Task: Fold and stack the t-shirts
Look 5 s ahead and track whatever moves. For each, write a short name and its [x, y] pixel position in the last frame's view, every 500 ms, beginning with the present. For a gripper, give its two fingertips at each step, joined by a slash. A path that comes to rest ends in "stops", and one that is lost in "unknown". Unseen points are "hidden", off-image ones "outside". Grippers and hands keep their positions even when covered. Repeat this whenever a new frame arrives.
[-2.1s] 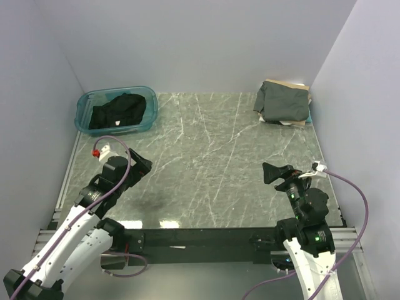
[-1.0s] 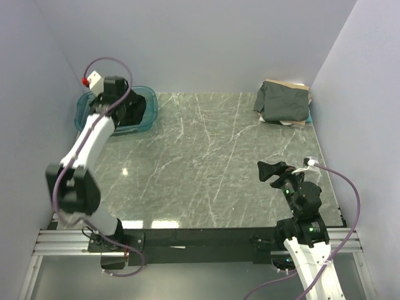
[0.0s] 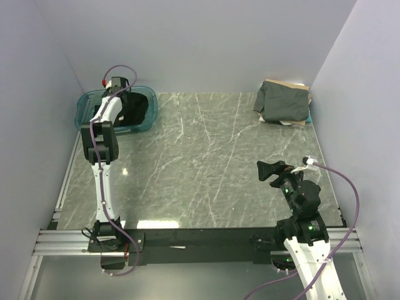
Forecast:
black t-shirt: [121, 111] [125, 104] [139, 83] [197, 130] [219, 197] [219, 196] [219, 196] [219, 195] [218, 195] [214, 193] [201, 189]
robot's left gripper: [127, 113]/[129, 112] [124, 85]/[124, 85] [143, 45]/[143, 45] [177, 65]/[177, 65] [165, 145]/[183, 138] [162, 163]/[180, 156] [192, 160]/[211, 158] [184, 157]/[200, 155] [182, 148]/[188, 147] [177, 145]/[177, 145] [130, 156]/[130, 156]
robot's right gripper: [258, 161]/[274, 165] [259, 161]/[275, 165] [260, 161]/[276, 165] [261, 161]/[277, 164] [256, 163]/[273, 167] [243, 173]/[258, 177] [242, 175]/[257, 180] [243, 175]/[259, 180] [243, 176]/[259, 181] [243, 179]/[259, 183] [238, 189]/[256, 193]

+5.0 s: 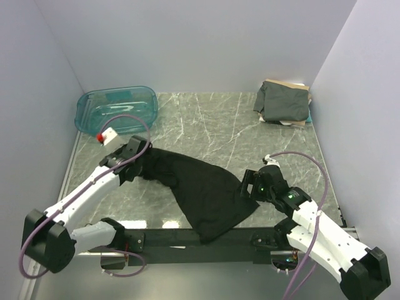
black t-shirt: [200, 189] [194, 190] [195, 186] [198, 164] [206, 148] [218, 167] [214, 174] stops
robot's left gripper: [127, 158]/[127, 158] [120, 163]/[120, 163] [122, 161]/[122, 161] [107, 132]/[107, 132] [73, 121]/[73, 121] [125, 133]/[126, 132] [121, 154]/[138, 139] [127, 185]/[143, 170] [134, 191]/[145, 181] [138, 184]/[142, 180] [139, 182]/[139, 182]
robot's right gripper: [238, 190]/[256, 194] [241, 195]/[257, 199] [247, 193]/[247, 193] [278, 135]/[278, 135] [341, 126]/[341, 126] [309, 111]/[309, 111] [271, 122]/[288, 128] [256, 150]/[272, 157] [257, 154]/[273, 162] [258, 155]/[273, 163] [241, 168]/[258, 171]

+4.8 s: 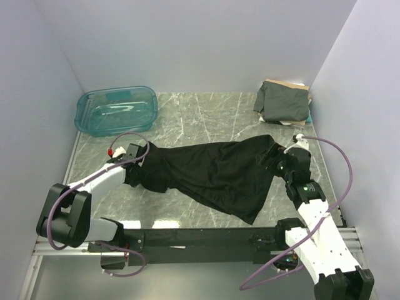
black t-shirt: [214, 174] [214, 174] [214, 174] [214, 174] [214, 174] [213, 173] [202, 167] [192, 152] [195, 155] [188, 177] [195, 191]
robot's left gripper: [140, 181]/[140, 181] [138, 179]/[138, 179] [136, 180]/[136, 180] [136, 181]/[136, 181] [134, 181]/[134, 180] [133, 176]/[134, 176] [133, 142]/[133, 142] [114, 105]/[114, 105] [67, 97]/[67, 97] [23, 107]/[23, 108] [129, 104]/[129, 104]
robot's right gripper: [257, 155]/[273, 163] [229, 196]/[246, 197] [236, 218]/[252, 220] [237, 219]/[251, 220] [237, 224]/[249, 223] [246, 221]/[246, 221] [253, 160]/[253, 160] [281, 126]/[281, 126] [319, 129]/[319, 129] [319, 148]/[319, 148] [273, 123]/[273, 123]

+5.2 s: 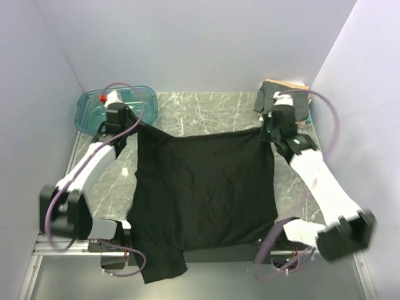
robot's left gripper: [140, 121]/[140, 120] [151, 118]/[151, 118] [149, 126]/[149, 126] [148, 147]/[148, 147] [151, 171]/[151, 171] [148, 183]/[149, 183] [150, 190]/[150, 190] [149, 194]/[149, 194] [151, 195]/[151, 195] [153, 187]/[153, 187] [150, 179]/[150, 178]
robot's right gripper: [263, 130]/[263, 130] [254, 129]/[254, 129] [253, 128]/[253, 128] [258, 127]/[258, 127] [261, 135]/[261, 135] [267, 148]/[267, 148] [257, 156]/[270, 156] [254, 154]/[270, 157] [233, 166]/[247, 165] [185, 204]/[195, 195] [165, 202]/[174, 194]

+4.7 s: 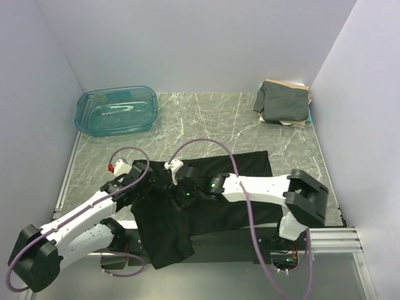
robot's left gripper: [151, 184]/[151, 184] [153, 178]/[153, 178] [152, 177]/[152, 176] [152, 176]/[152, 176] [149, 177]/[149, 177] [152, 191]/[152, 191] [152, 194]/[152, 194] [148, 210]/[161, 201] [146, 193]/[163, 180] [147, 181]/[162, 167] [149, 168]/[163, 154]
robot's right gripper: [170, 204]/[180, 195] [163, 199]/[170, 193] [167, 198]/[171, 195] [171, 196]/[171, 196] [171, 193]/[171, 193] [175, 195]/[175, 195] [181, 200]/[181, 200] [186, 204]/[191, 199] [183, 196]/[191, 191] [214, 169]/[226, 169] [245, 162]/[257, 166]

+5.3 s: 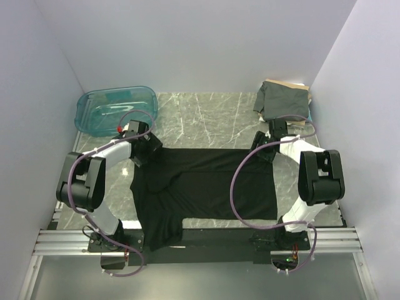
black t-shirt: [198, 188] [195, 179] [193, 177] [193, 177] [193, 177] [193, 177] [193, 177] [194, 176] [194, 175] stops
robot's left gripper: [146, 162]/[160, 148] [143, 153]/[157, 140] [139, 153]/[154, 140] [148, 163]/[166, 151] [152, 220]/[171, 211] [151, 229]/[162, 225] [153, 228]/[153, 228] [158, 219]/[158, 219] [157, 212]/[157, 212] [157, 207]/[157, 207] [156, 202]/[156, 202]
robot's right gripper: [248, 155]/[259, 160] [246, 145]/[257, 150] [249, 139]/[259, 144] [255, 151]/[266, 157] [255, 155]/[266, 160] [255, 157]/[266, 162] [256, 169]/[268, 175] [255, 188]/[265, 198] [256, 198]/[265, 208] [261, 200]/[261, 200] [262, 195]/[262, 195]

